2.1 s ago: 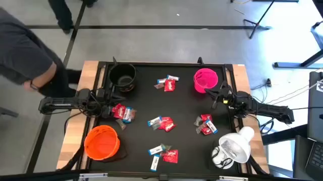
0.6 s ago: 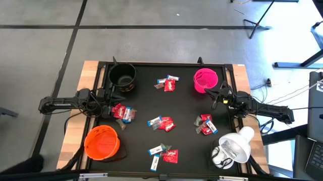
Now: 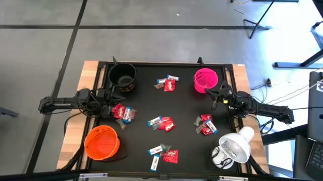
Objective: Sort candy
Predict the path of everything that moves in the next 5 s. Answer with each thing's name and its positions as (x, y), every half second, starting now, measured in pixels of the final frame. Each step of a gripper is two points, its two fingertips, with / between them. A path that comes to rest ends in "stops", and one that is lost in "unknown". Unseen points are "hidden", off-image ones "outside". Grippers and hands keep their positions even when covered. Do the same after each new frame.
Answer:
brown candy in clear wrapper: (198, 121) (198, 121) (198, 121) (198, 121) (198, 121) (198, 121) (198, 121) (197, 113) (195, 102) (194, 91) (201, 77)
right gripper: (205, 89)/(204, 90) (215, 82)/(214, 83) (216, 83)/(216, 84) (202, 88)/(202, 90) (191, 96)/(191, 101) (193, 110)/(197, 115) (195, 118)/(201, 122) (195, 112)/(199, 115) (194, 101)/(197, 104) (194, 90)/(194, 93) (202, 76)/(202, 78)

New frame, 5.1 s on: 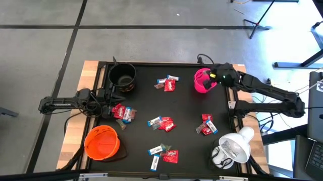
brown candy in clear wrapper: (204, 73) (206, 73) (202, 82) (202, 83) (202, 83) (202, 83) (202, 83) (202, 83) (202, 83) (202, 83) hidden
red candy packet: (207, 119) (207, 119) (207, 119) (207, 119) (207, 119) (207, 119) (207, 120) (200, 116) (184, 108) (174, 103) (169, 96)
blue and white candy bar: (211, 126) (211, 126) (211, 126) (211, 126) (211, 126) (212, 127) (214, 130) (217, 132) stops
right gripper: (205, 72)/(205, 74) (207, 72)/(206, 74) (206, 76)/(204, 82) (206, 90)/(205, 96) (206, 110)/(209, 115) (204, 120)/(210, 123) (205, 121)/(210, 124) (200, 116)/(201, 118) (185, 106)/(186, 108) (175, 100)/(175, 102) (171, 93)/(171, 95)

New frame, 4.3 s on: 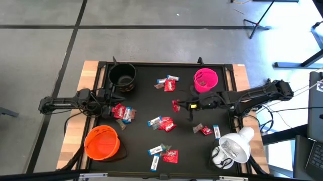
red candy packet: (176, 106) (171, 99) (167, 92) (164, 85) (155, 83) (149, 86) (149, 86) (141, 92) (130, 102) (118, 112) (109, 124)
left gripper: (126, 99)/(126, 98) (126, 96)/(126, 95) (127, 93)/(126, 91) (129, 93)/(129, 88) (141, 92)/(140, 84) (147, 92)/(147, 84) (148, 88)/(147, 85) (141, 93)/(141, 91) (129, 102)/(129, 101) (117, 112)/(118, 111) (108, 124)/(109, 123)
right gripper: (177, 103)/(177, 105) (172, 96)/(172, 98) (168, 89)/(168, 91) (165, 82)/(165, 84) (156, 81)/(156, 83) (151, 83)/(151, 85) (151, 83)/(150, 86) (153, 83)/(152, 87) (157, 84)/(156, 88) (161, 84)/(160, 89) (162, 85)/(161, 90)

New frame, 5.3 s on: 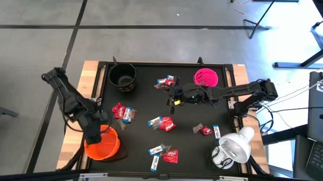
red candy packet: (103, 133) (106, 143) stops
blue and white candy bar: (217, 132) (217, 132) (217, 132) (217, 132) (217, 132) (217, 132) (217, 132) (218, 132) (217, 128) (214, 122) (197, 109)
left gripper: (102, 133)/(104, 132) (99, 137)/(107, 132) (104, 127)/(111, 121) (115, 117)/(120, 111) (130, 113)/(130, 107) (131, 112)/(132, 106) (132, 112)/(132, 106) (132, 112)/(132, 106) (132, 111)/(133, 106) (132, 110)/(133, 105) (134, 107)/(134, 101)
right gripper: (161, 85)/(160, 90) (162, 86)/(161, 92) (167, 91)/(166, 99) (177, 98)/(178, 107) (194, 109)/(199, 116) (204, 120)/(211, 123) (210, 127)/(218, 128) (213, 131)/(221, 130) (214, 128)/(219, 127) (212, 122)/(214, 121) (197, 108)/(198, 109)

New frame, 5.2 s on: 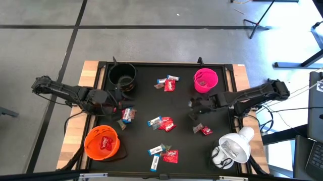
blue and white candy bar: (190, 105) (167, 93) (160, 88) (158, 87) (158, 85) (156, 85) (156, 85) (148, 81) (130, 72) (122, 68) hidden
left gripper: (134, 106)/(134, 99) (136, 102)/(137, 95) (147, 98)/(146, 89) (155, 97)/(155, 87) (157, 95)/(156, 86) (157, 91)/(156, 84) (157, 90)/(156, 86) (148, 85)/(147, 83) (130, 76)/(129, 74) (121, 72)/(120, 71) (121, 78)/(116, 70)
right gripper: (191, 104)/(191, 106) (168, 92)/(168, 94) (161, 87)/(161, 89) (160, 86)/(160, 88) (159, 86)/(159, 88) (157, 86)/(157, 88) (157, 86)/(157, 89) (164, 84)/(163, 88) (166, 83)/(166, 88) stops

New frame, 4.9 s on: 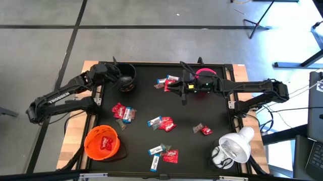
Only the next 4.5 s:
brown candy in clear wrapper: (133, 114) (133, 114) hidden hidden hidden hidden hidden (160, 99) (161, 98) (164, 96)
left gripper: (122, 76)/(116, 69) (119, 84)/(116, 77) (126, 104)/(126, 97) (132, 119)/(135, 114) (132, 117)/(134, 114) (138, 116)/(140, 115) (151, 109)/(152, 107) (158, 101)/(158, 100) (159, 100)/(159, 98) (152, 95)/(152, 90)
right gripper: (167, 84)/(167, 89) (167, 84)/(167, 89) (167, 84)/(167, 89) (167, 84)/(167, 89) (167, 84)/(167, 89) (167, 85)/(167, 90) (167, 89)/(167, 94) (161, 94)/(160, 102) (161, 97)/(161, 101) (165, 95)/(165, 97)

